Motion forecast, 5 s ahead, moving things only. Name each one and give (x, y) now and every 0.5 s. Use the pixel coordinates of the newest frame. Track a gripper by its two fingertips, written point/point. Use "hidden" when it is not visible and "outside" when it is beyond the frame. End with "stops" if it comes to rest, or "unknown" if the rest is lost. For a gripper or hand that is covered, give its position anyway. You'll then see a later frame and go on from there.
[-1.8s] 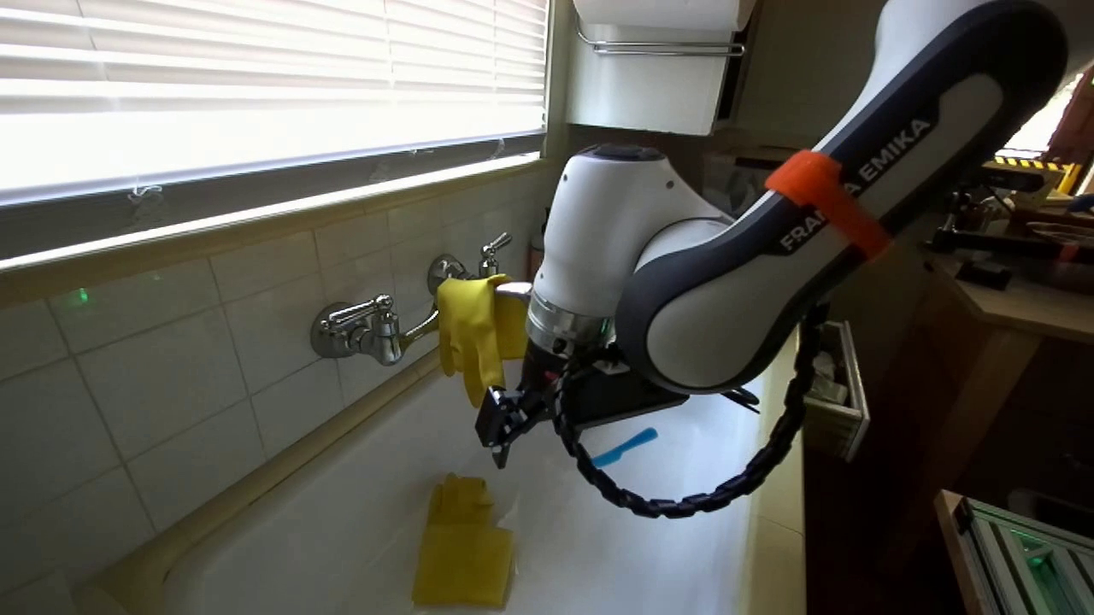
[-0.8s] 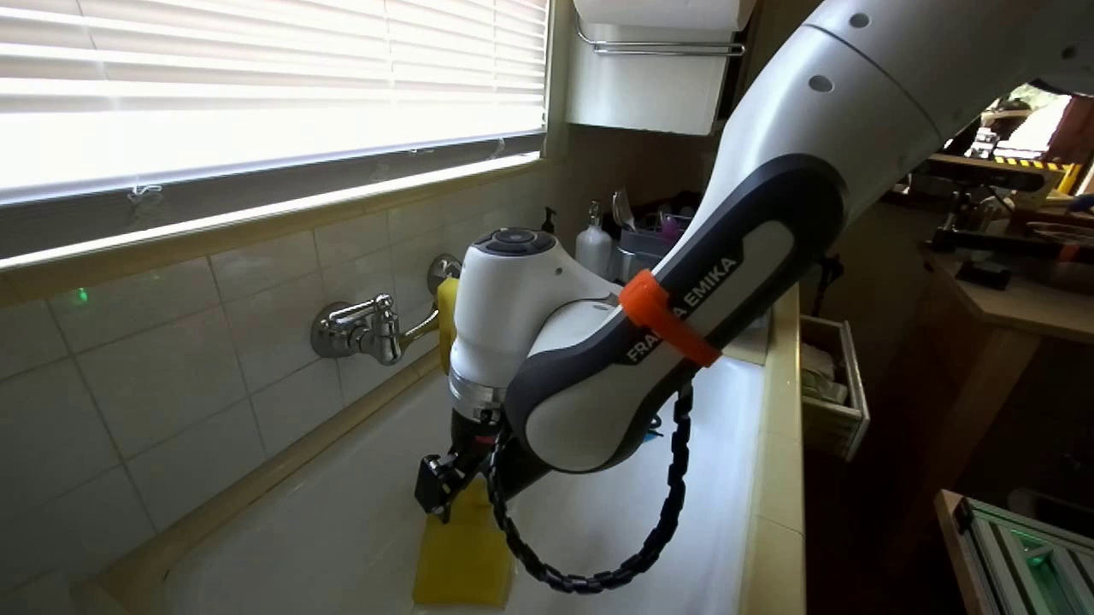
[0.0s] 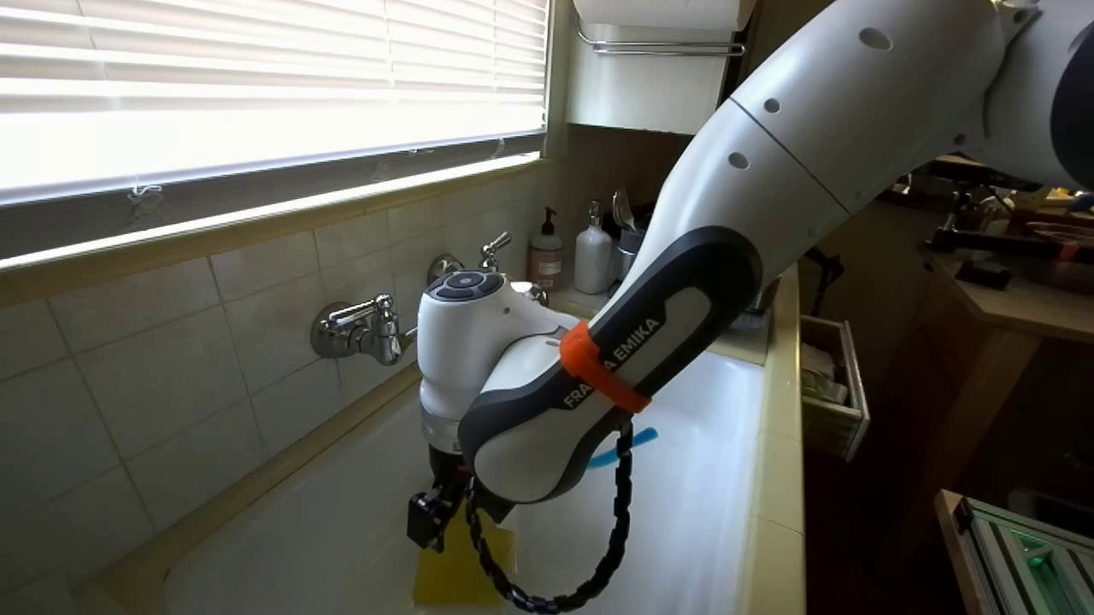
gripper: (483, 494)/(438, 544) (472, 499)/(434, 553) (467, 520)/(434, 576) (463, 543)/(447, 572) (446, 553)/(445, 555) (457, 519)/(438, 554) (470, 511)/(440, 567) (465, 529)/(443, 573) (447, 548)/(441, 559) (428, 560)/(427, 562) (415, 564)/(414, 565)

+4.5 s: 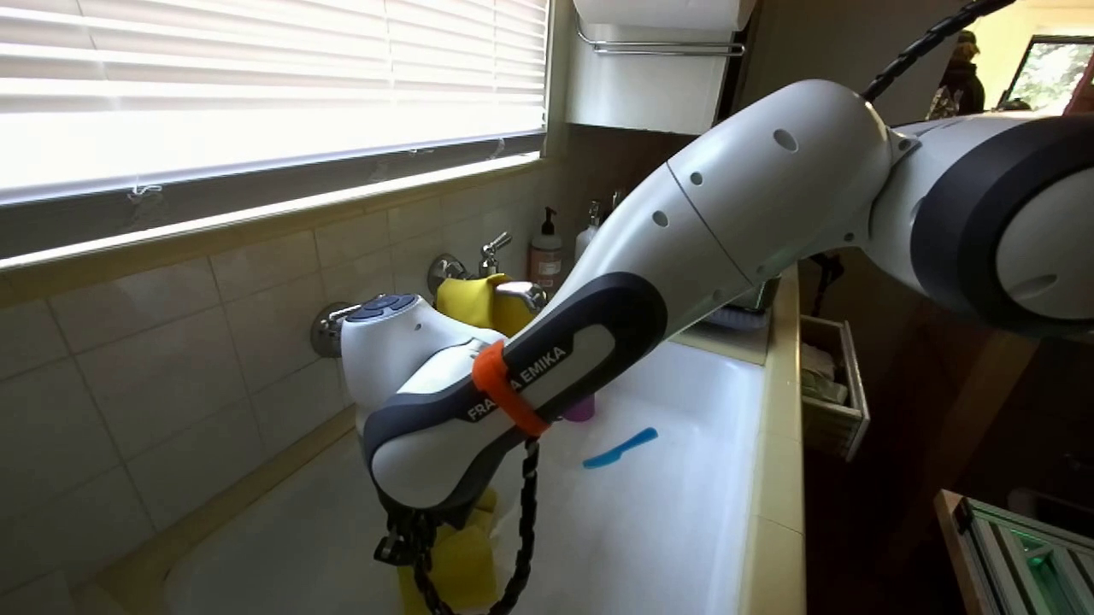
yellow rubber glove: (451, 557) (449, 561) (448, 564) (446, 567) (446, 566) (444, 546) (448, 521) (451, 478) (449, 415) (447, 354) (459, 319)
gripper: (427, 560)/(426, 562) (415, 565)/(414, 567) (432, 600)/(431, 601) outside (411, 610)/(409, 612) (409, 540)/(407, 541) (422, 476)/(420, 478) (433, 414)/(430, 415) (422, 343)/(420, 344) (433, 260)/(431, 261) (463, 196)/(461, 196)

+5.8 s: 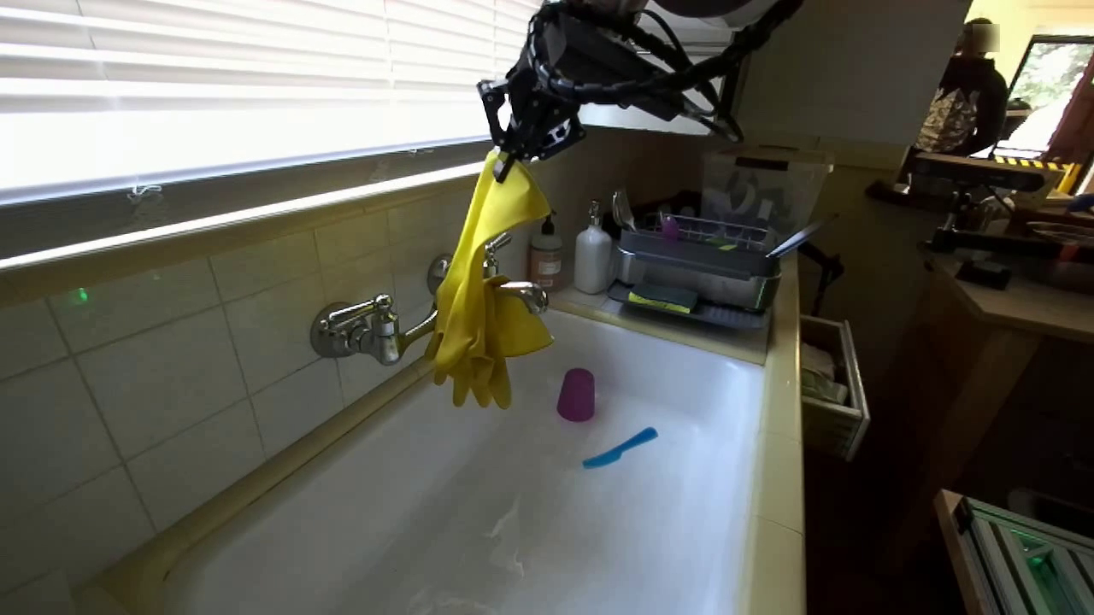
yellow rubber glove: (479, 265) (495, 258) (497, 283) (501, 292) (499, 293) (495, 298) (492, 308) (491, 326) stops
gripper: (502, 179)/(500, 178) (544, 175)/(542, 175) (548, 229)/(546, 229) (562, 248)/(560, 247) (568, 251)/(566, 251) (557, 265)/(555, 264) (547, 273)/(535, 270) (559, 271)/(514, 260) (560, 270)/(503, 258) (586, 254)/(526, 252) (614, 241)/(553, 247)

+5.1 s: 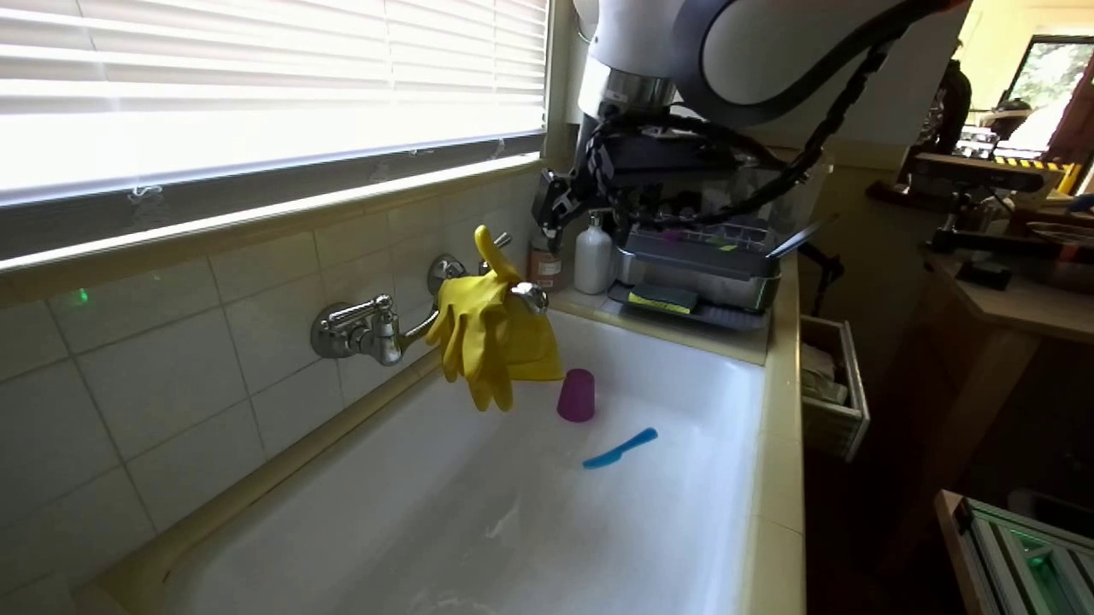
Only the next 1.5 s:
gripper: (616, 242)/(555, 249) (633, 256)/(573, 271) (637, 272)/(585, 292) (645, 281)/(596, 301)

